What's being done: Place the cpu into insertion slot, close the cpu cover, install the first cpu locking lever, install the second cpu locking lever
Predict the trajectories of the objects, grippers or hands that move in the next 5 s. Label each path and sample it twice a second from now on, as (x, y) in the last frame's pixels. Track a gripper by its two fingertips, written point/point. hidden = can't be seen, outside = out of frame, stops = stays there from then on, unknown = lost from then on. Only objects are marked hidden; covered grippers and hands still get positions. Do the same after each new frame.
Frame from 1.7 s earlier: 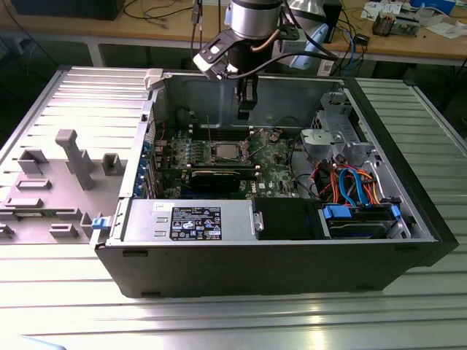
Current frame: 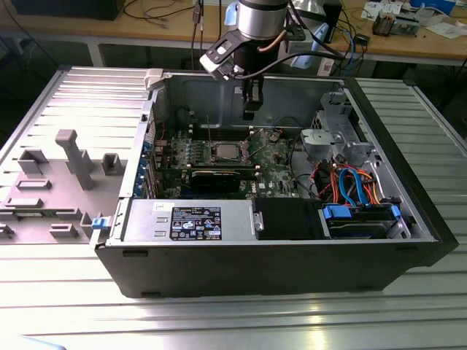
gripper: (248, 118)/(248, 118) (248, 118)/(248, 118) (248, 118)/(248, 118) (250, 119)/(250, 118) (254, 120)/(254, 120) (255, 120)/(255, 120) (259, 121)/(259, 120) (262, 122)/(262, 122) (272, 128)/(272, 128) (276, 133)/(276, 132) (275, 136)/(275, 136)

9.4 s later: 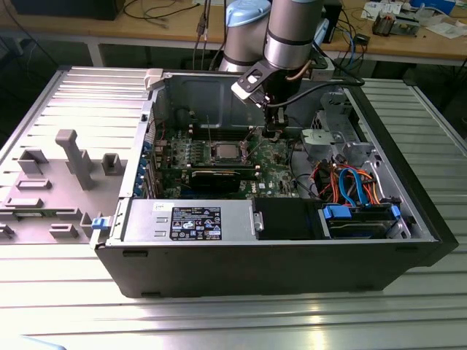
metal CPU socket cover: (252, 141) (251, 141) (251, 141) (250, 141) (249, 141) (249, 140) (248, 140) (247, 140) (246, 140) (239, 143) (228, 150)
gripper: (268, 136)/(268, 136) (268, 136)/(268, 136) (266, 136)/(266, 136) (264, 136)/(264, 136) (263, 136)/(263, 136) (262, 136)/(262, 136) (261, 136)/(261, 136) (261, 136)/(260, 136) (258, 136)/(258, 136) (254, 136)/(254, 135) (248, 136)/(248, 136)

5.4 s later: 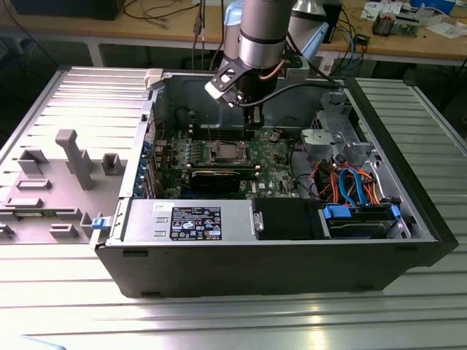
gripper: (248, 136)/(248, 136) (246, 136)/(246, 136) (241, 136)/(241, 136) (238, 137)/(238, 137) (233, 138)/(233, 138) (229, 139)/(229, 139) (226, 141)/(226, 141) (224, 142)/(224, 141) (220, 144)/(220, 143) (217, 147)/(217, 147) (216, 150)/(216, 150)

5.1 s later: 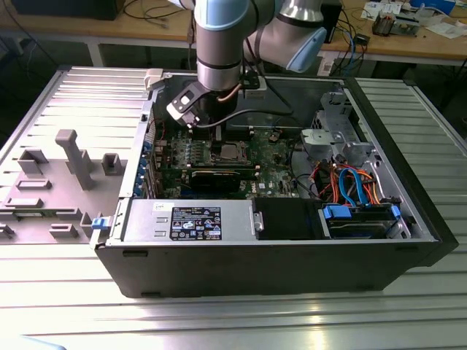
gripper: (216, 151)/(216, 151) (216, 151)/(215, 151) (220, 151)/(220, 150) (225, 151)/(225, 150) (225, 151)/(225, 150) (225, 151)/(225, 150) (225, 150)/(225, 149) (225, 149)/(225, 148) stops

